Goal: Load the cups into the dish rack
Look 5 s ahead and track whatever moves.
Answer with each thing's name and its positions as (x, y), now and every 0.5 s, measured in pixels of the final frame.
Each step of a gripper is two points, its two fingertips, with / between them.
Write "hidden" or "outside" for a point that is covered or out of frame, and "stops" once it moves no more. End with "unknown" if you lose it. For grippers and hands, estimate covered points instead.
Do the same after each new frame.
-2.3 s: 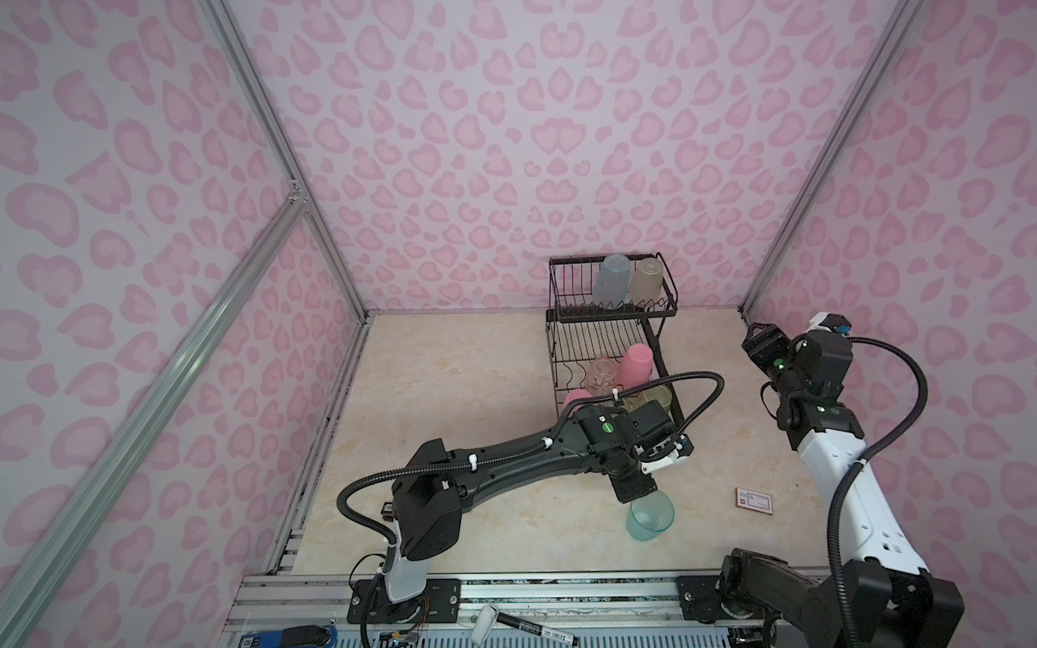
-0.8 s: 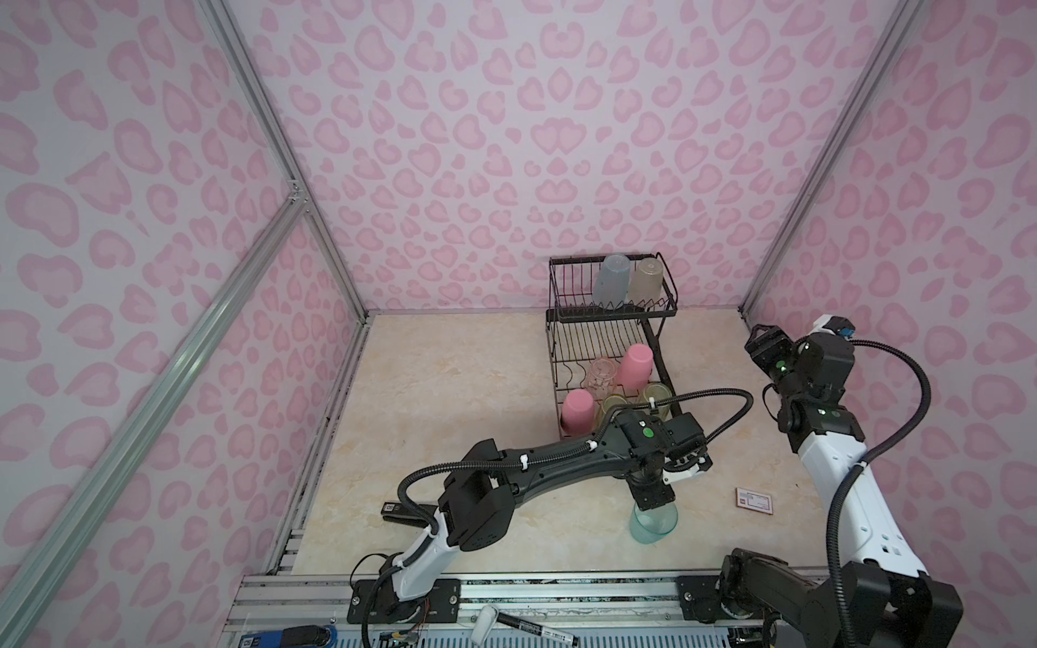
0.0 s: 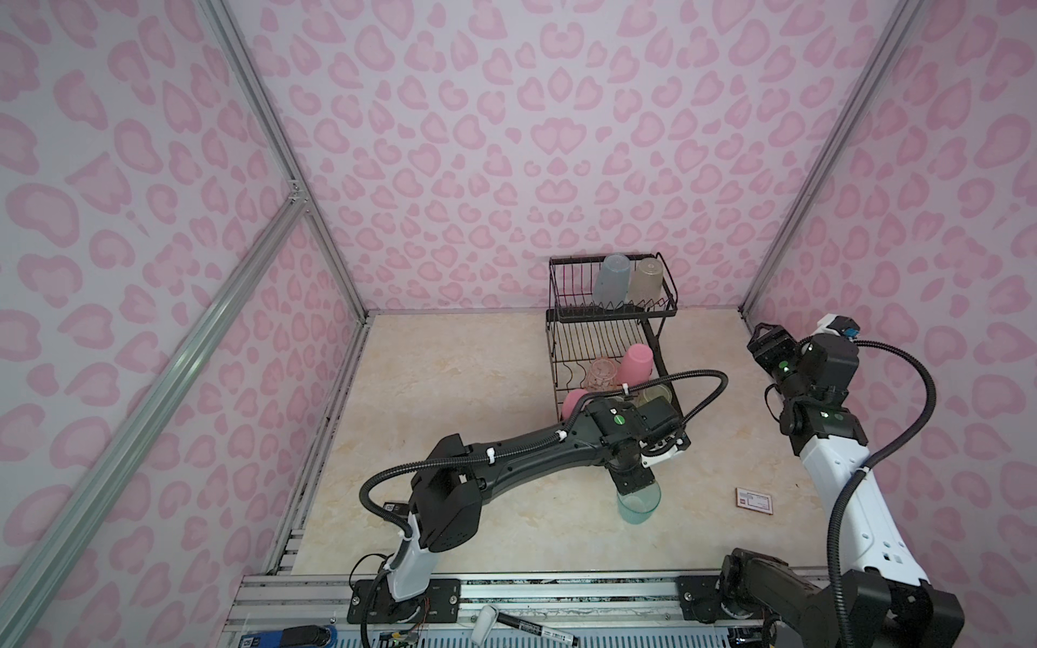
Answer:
translucent teal cup: (638, 499) (614, 426) (590, 363) (567, 323) (553, 292) (558, 280) (575, 283) (590, 286) (591, 284) (589, 280) (584, 274)
robot's left gripper: (632, 474)/(633, 476) (602, 403)/(603, 405) (569, 347)/(571, 348) (540, 319)/(541, 319) (523, 291)/(524, 291) (532, 282)/(532, 282) (550, 288)/(551, 288) (567, 286)/(568, 286) (572, 289)/(578, 289) (535, 290)/(553, 286) (486, 311)/(523, 306)
robot's right gripper: (759, 325)/(780, 348) (724, 309)/(748, 328) (669, 294)/(695, 308) (660, 282)/(682, 295) (620, 283)/(636, 301) (606, 266)/(603, 294) (606, 257)/(599, 287) (611, 258)/(605, 288) (606, 264)/(602, 288) (612, 254)/(617, 275) (580, 250)/(606, 257)

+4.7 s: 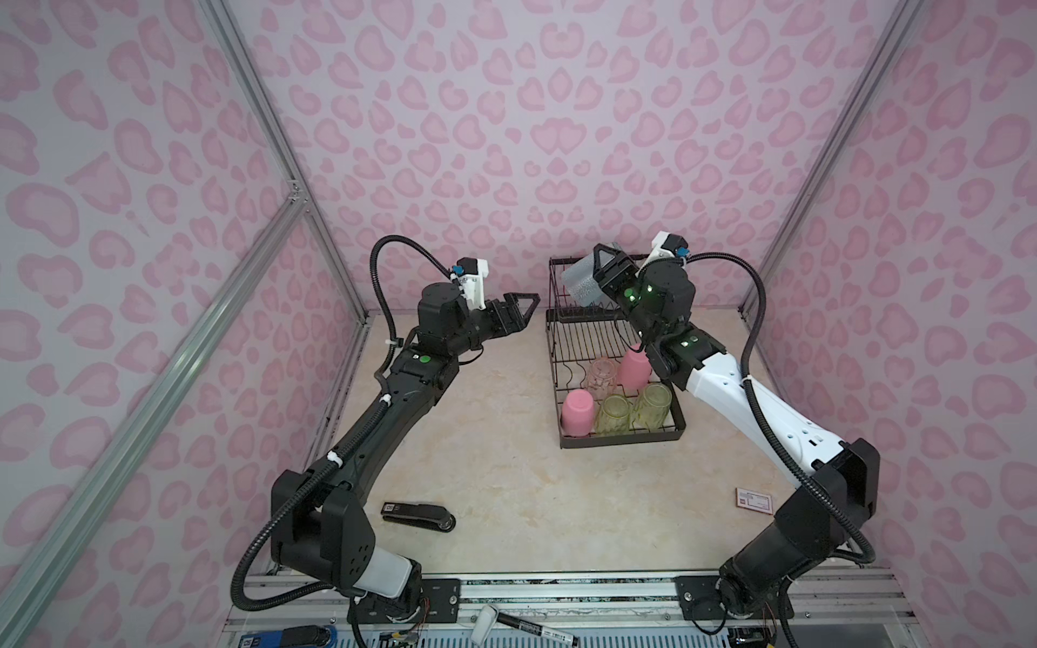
robot's left gripper: (513, 304)/(539, 297) (463, 327)/(504, 324) (453, 349)/(495, 348) (454, 349)/(496, 349) (456, 350)/(498, 349) (457, 350)/(498, 349) (457, 350)/(498, 350) (455, 353)/(496, 351) (423, 350)/(465, 342) (375, 361)/(416, 342) (355, 407)/(394, 384)
robot's right gripper: (598, 248)/(615, 264) (571, 251)/(601, 252) (560, 249)/(588, 246) (560, 245)/(586, 243) (564, 253)/(590, 252) (562, 258)/(591, 257) (558, 250)/(595, 248) (564, 229)/(605, 227) (684, 238)/(732, 248) (746, 353)/(792, 376) (720, 389)/(764, 406)

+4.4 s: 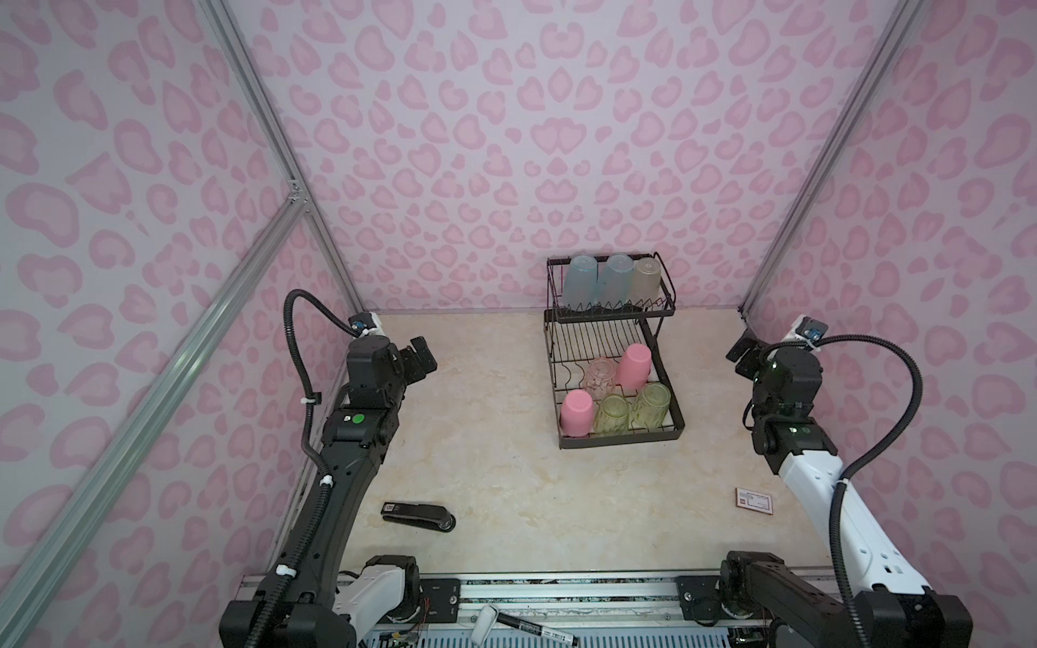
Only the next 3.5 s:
robot's left gripper: (381, 357)/(422, 340) (354, 398)/(393, 374) (356, 415)/(394, 394) (377, 409)/(414, 396) (397, 398)/(436, 393) stops
robot's right gripper: (748, 331)/(795, 352) (726, 387)/(771, 406) (702, 395)/(746, 408) (692, 396)/(736, 404) stops

